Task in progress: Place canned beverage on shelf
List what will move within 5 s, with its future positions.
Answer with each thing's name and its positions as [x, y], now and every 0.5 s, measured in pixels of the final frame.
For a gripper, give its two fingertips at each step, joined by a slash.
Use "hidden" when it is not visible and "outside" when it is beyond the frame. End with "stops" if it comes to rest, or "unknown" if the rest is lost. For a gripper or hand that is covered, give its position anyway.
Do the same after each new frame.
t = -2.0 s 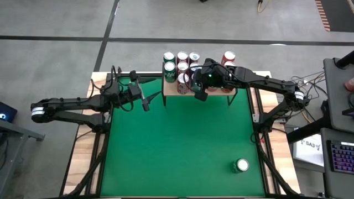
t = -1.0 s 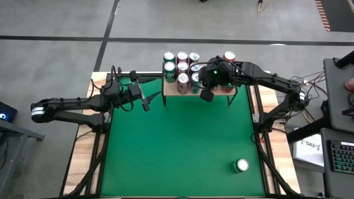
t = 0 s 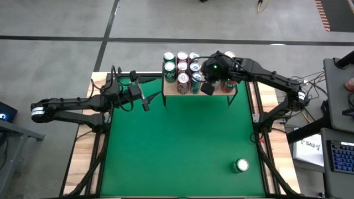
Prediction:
robot's right gripper: [203, 74]/[203, 74] [201, 74]/[201, 74] [200, 75]/[200, 74] [196, 72]/[196, 72] [191, 78]/[191, 78] [192, 79]/[193, 79] [193, 78]/[193, 78] [196, 83]/[196, 83] [198, 85]/[198, 85] [197, 84]/[197, 84] [196, 83]/[196, 83]

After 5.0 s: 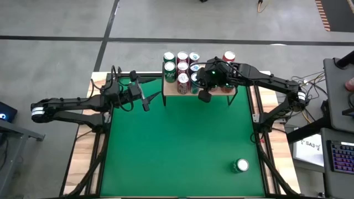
green soda can: [240, 166] [240, 166] [240, 166] hidden [240, 166] [240, 166] [240, 166] hidden hidden hidden [193, 142]
robot's left gripper: [156, 79]/[161, 91] [157, 83]/[161, 94] [159, 103]/[160, 116] [160, 126]/[157, 140] [162, 135]/[158, 150] [165, 139]/[161, 153] [165, 139]/[161, 153] [165, 139]/[161, 153] [165, 139]/[161, 153] [166, 138]/[163, 151] [169, 141]/[167, 155]
robot's right gripper: [196, 83]/[196, 83] [191, 99]/[191, 99] [204, 130]/[204, 130] [228, 163]/[228, 163] [245, 169]/[245, 169] [243, 172]/[249, 169] [240, 171]/[253, 165] [236, 169]/[249, 164] [236, 167]/[247, 163] [220, 160]/[229, 154] [194, 147]/[198, 136]

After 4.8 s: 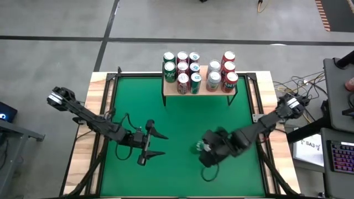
green soda can: [201, 147] [182, 135] [172, 132] [165, 131] [164, 129] [165, 121] [164, 104] [163, 90] [163, 86] [166, 88] [168, 89]
robot's left gripper: [168, 139]/[165, 153] [171, 134]/[172, 147] [169, 127]/[173, 142] [169, 122]/[174, 136] [168, 122]/[172, 133] [168, 114]/[171, 126] [168, 101]/[171, 112] [165, 83]/[170, 93] [168, 84]/[172, 93] [169, 82]/[174, 91] [171, 84]/[176, 93]
robot's right gripper: [202, 152]/[208, 143] [186, 140]/[188, 129] [176, 137]/[176, 125] [169, 134]/[170, 122] [168, 134]/[169, 119] [170, 124]/[172, 106] [175, 119]/[177, 101] [180, 112]/[183, 95] [182, 107]/[187, 91] [183, 108]/[187, 92] [180, 105]/[186, 89]

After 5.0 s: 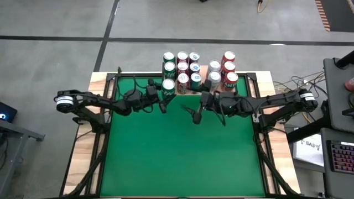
robot's left gripper: [171, 84]/[176, 93] [172, 85]/[176, 95] [171, 84]/[175, 94] [171, 84]/[175, 94] [170, 83]/[175, 93] [170, 82]/[175, 96] [156, 79]/[163, 92] [151, 78]/[158, 91] [152, 81]/[159, 94] [155, 82]/[161, 95] [157, 82]/[161, 92]
robot's right gripper: [180, 105]/[186, 89] [172, 96]/[177, 80] [164, 92]/[170, 77] [163, 90]/[167, 79] [163, 90]/[167, 78] [164, 89]/[167, 77] [164, 83]/[168, 72] [160, 85]/[165, 75] stops

